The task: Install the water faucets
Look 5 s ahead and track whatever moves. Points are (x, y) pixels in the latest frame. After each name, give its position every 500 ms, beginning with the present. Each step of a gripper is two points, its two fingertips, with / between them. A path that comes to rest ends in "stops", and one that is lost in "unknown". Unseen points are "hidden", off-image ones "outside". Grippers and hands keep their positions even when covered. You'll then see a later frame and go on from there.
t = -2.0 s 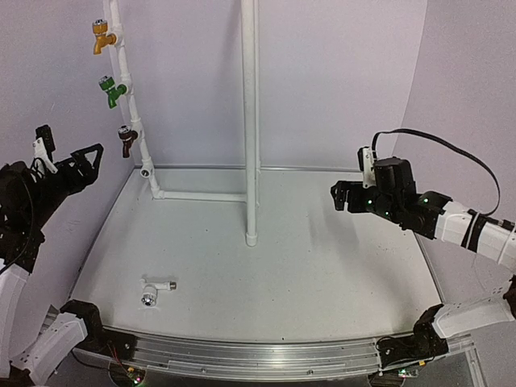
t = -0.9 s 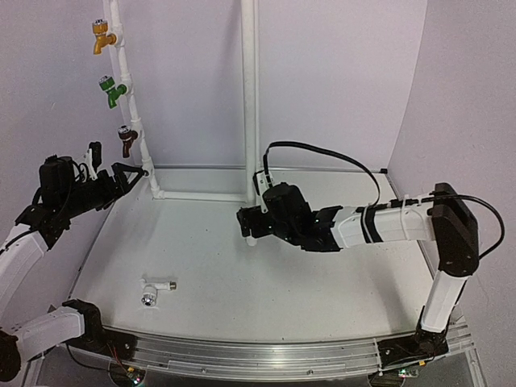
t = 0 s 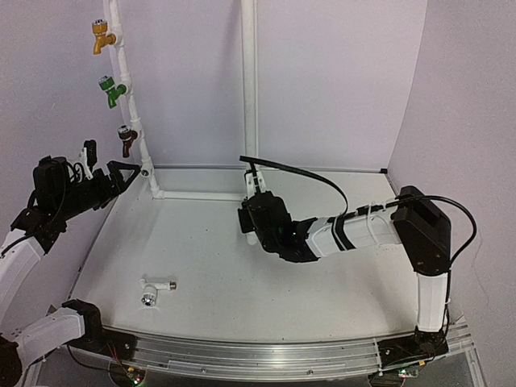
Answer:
white pipe frame with colored faucets: (193, 119) (220, 121) (246, 123) (264, 125) (279, 126) (298, 128) (295, 129) (287, 131) (272, 131) (267, 132) (266, 132)
left gripper: (140, 169)/(138, 166) (150, 172)/(147, 169) (159, 175)/(157, 171) (192, 210)/(190, 206) (201, 229)/(200, 225) (224, 190)/(223, 185) (243, 165)/(242, 160) (247, 158)/(244, 153) (253, 170)/(250, 165) (238, 178)/(235, 172) (197, 202)/(195, 196)
right gripper: (243, 213)/(256, 209) (280, 205)/(291, 201) (317, 197)/(325, 193) (343, 189)/(350, 186) (360, 187)/(366, 183) (373, 189)/(378, 185) (371, 189)/(376, 185) (364, 187)/(369, 183) (330, 191)/(336, 187) (307, 204)/(312, 200) (309, 214)/(312, 210)

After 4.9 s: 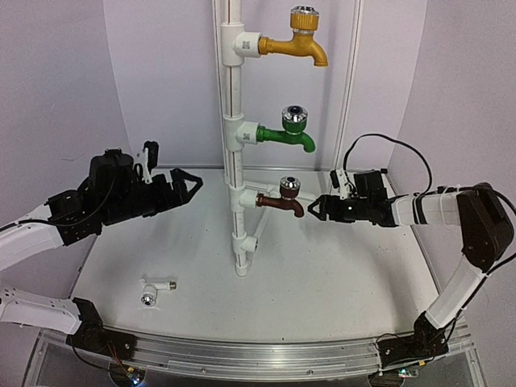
white faucet with chrome cap: (155, 291) (159, 295) (165, 300) (168, 302) (174, 300) (201, 301) (250, 276) (284, 267) (288, 265) (286, 264) (288, 255)
left gripper: (202, 184)/(200, 178) (183, 252)/(180, 244) (173, 298)/(169, 288) (174, 299)/(169, 290) (177, 301)/(168, 297) (200, 304)/(190, 302) (258, 281)/(249, 271) (291, 274)/(283, 262) (295, 273)/(286, 261) (295, 274)/(286, 261) (273, 259)/(271, 251)
right gripper: (307, 210)/(310, 206) (313, 225)/(316, 221) (318, 236)/(320, 232) (318, 236)/(321, 232) (321, 239)/(323, 235) (327, 246)/(329, 242) (330, 251)/(333, 240) (325, 260)/(314, 241) (312, 273)/(296, 247) (301, 264)/(293, 249) (304, 259)/(303, 246)

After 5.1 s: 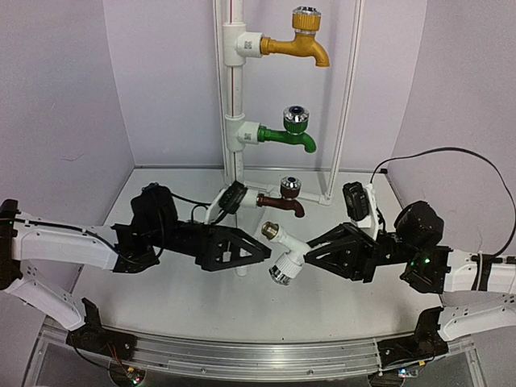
white pipe frame with colored faucets: (268, 132) (268, 132) (268, 132) (268, 132) (268, 132) (268, 132) (268, 132) (268, 132) (266, 131) (261, 126) (258, 125)
white faucet with chrome cap: (289, 253) (279, 264) (273, 267) (269, 264) (267, 259) (264, 253) (262, 253) (301, 252) (325, 251) (304, 248) (285, 241)
left gripper: (270, 256)/(269, 250) (264, 254)/(263, 248) (261, 251)/(260, 245) (261, 250)/(260, 244) (257, 244)/(256, 239) (254, 239)/(253, 233) (252, 237)/(251, 232) (252, 193)/(241, 185) (254, 159)/(236, 150) (254, 157)/(240, 149) (246, 155)/(234, 147)
right gripper: (304, 259)/(305, 245) (288, 267)/(292, 256) (281, 268)/(285, 259) (273, 264)/(277, 254) (264, 256)/(266, 245) (255, 247)/(256, 237) (253, 246)/(253, 236) (290, 248)/(295, 239) (311, 250)/(319, 241) (291, 249)/(296, 239) (273, 241)/(279, 231)

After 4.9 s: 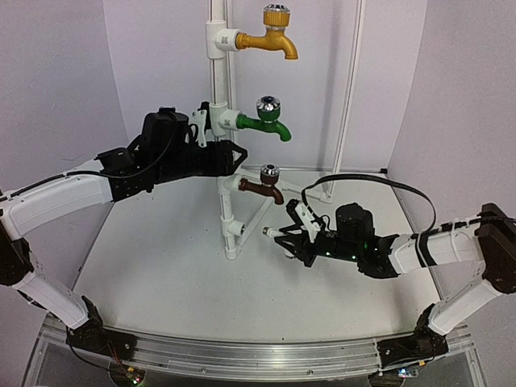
white faucet with chrome cap: (286, 240) (281, 242) (277, 241) (273, 235) (267, 232) (263, 232) stops
left gripper: (248, 154)/(235, 147) (243, 156)/(231, 148) (240, 157)/(228, 149) stops
right gripper: (274, 240)/(280, 230) (270, 243)/(275, 233) (267, 245)/(270, 234) (262, 239)/(263, 228) (256, 238)/(257, 226) (253, 239)/(254, 228) (251, 239)/(252, 229) stops

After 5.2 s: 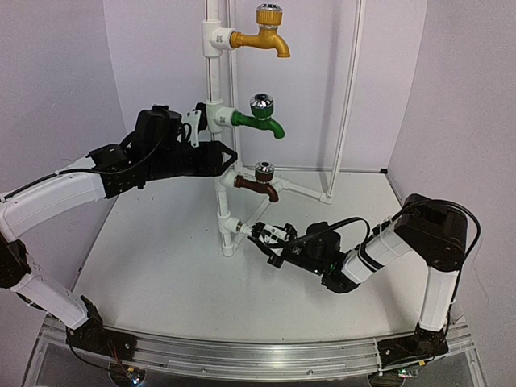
white faucet with chrome cap: (260, 235) (259, 235) (258, 235) (257, 235) (257, 235) (255, 235) (253, 233) (253, 231) (252, 230) (252, 228) (252, 226)
right gripper: (248, 237)/(252, 227) (248, 236)/(252, 226) (247, 235)/(252, 225) (247, 233)/(251, 224) (247, 232)/(251, 223) (245, 231)/(249, 223) (244, 228)/(248, 222) (245, 225)/(248, 220) (246, 225)/(247, 219) (249, 228)/(245, 218) (251, 229)/(248, 216)

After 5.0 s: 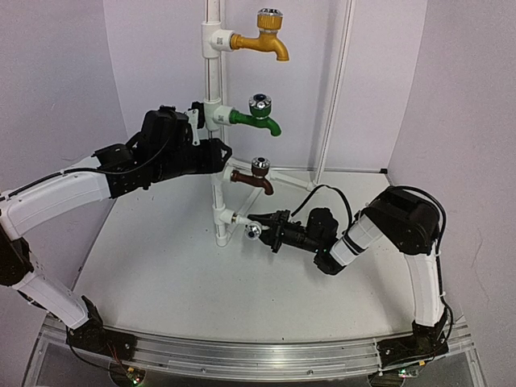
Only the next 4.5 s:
white faucet with chrome cap: (252, 226) (256, 236) (257, 237) (258, 238) (258, 238) (257, 235) (256, 231) stops
right gripper: (251, 229)/(248, 216) (280, 239)/(285, 208) (287, 223)/(290, 212) (272, 251)/(274, 225) (264, 254)/(265, 228) (257, 247)/(261, 227) (254, 231)/(268, 223) (259, 216)/(268, 231) stops

